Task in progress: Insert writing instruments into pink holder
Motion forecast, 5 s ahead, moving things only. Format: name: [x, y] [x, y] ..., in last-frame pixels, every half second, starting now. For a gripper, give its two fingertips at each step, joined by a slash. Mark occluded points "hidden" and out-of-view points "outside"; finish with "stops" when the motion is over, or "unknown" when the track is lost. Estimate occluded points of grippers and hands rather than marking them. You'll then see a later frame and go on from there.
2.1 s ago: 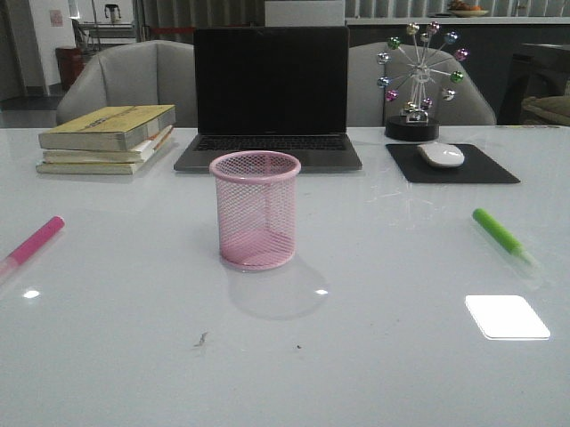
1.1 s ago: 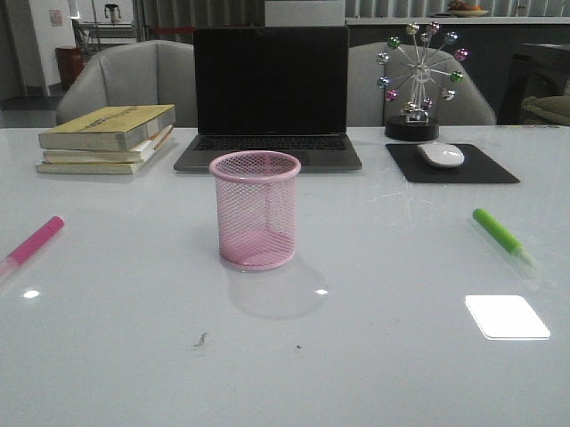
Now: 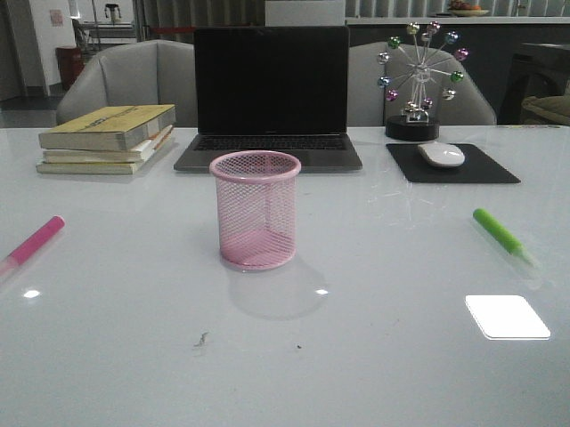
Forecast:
green highlighter pen: [506, 238] [506, 238] [506, 238] [506, 238] [506, 238] [506, 238] [506, 238] [507, 238] [513, 238] [488, 201] [417, 157]
robot's right gripper: outside outside outside outside [525, 176]/outside [495, 191]/[540, 191] [479, 218]/[523, 220] [476, 236]/[520, 238] [490, 241]/[522, 241] [482, 229]/[506, 229] [378, 70]/[400, 70]

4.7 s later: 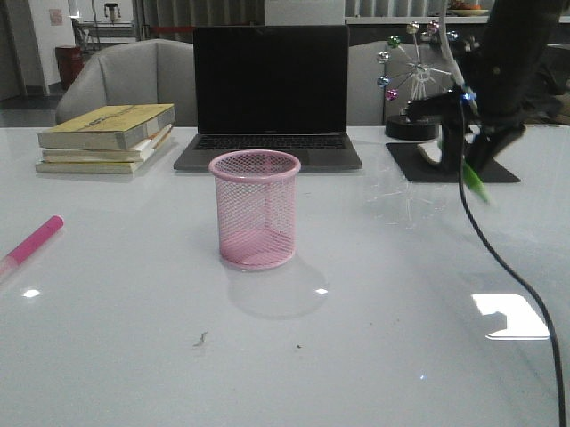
green highlighter pen: [468, 175] [380, 145] [292, 114] [243, 101] [248, 135] [252, 182] [251, 194] stops
robot's right gripper: [443, 169]/[466, 169] [319, 34]/[341, 34] [217, 64]/[242, 64] [232, 108]/[256, 106] [231, 103]/[255, 101] [229, 106]/[264, 104] outside outside outside outside outside

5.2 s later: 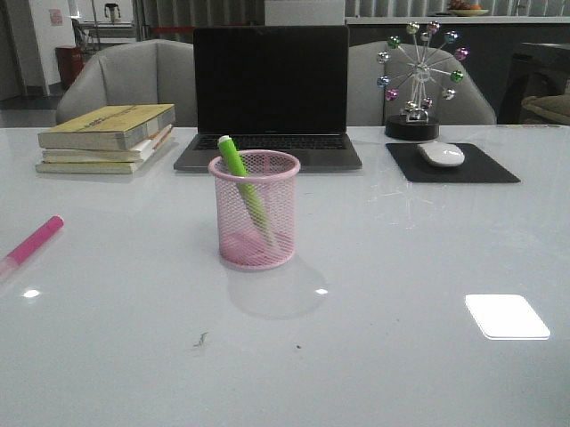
pink highlighter pen: [28, 248] [28, 248] [28, 248] [28, 248] [28, 248] [28, 248] [28, 248] [26, 247] [40, 225] [129, 119] [209, 21]
robot's left gripper: outside outside/[21, 43] [0, 143]/[39, 142] [9, 192]/[47, 192] [24, 218]/[60, 217] [28, 238]/[63, 238] [27, 244]/[62, 244] [26, 256]/[45, 256] [45, 238]/[62, 238] [128, 66]/[143, 65] outside

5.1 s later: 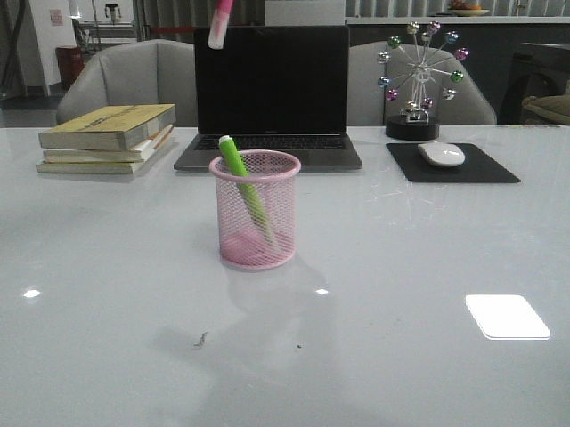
green highlighter pen: [251, 194] [251, 194] [251, 194] [252, 193] [256, 191] [260, 189] stops
pink highlighter pen: [225, 2] [255, 40] [251, 89] [252, 113] [250, 148] [247, 183] [247, 196] stops
robot's left gripper: outside [260, 22]/[279, 18] [251, 76]/[270, 74] [246, 84]/[275, 81] outside outside outside outside outside outside outside

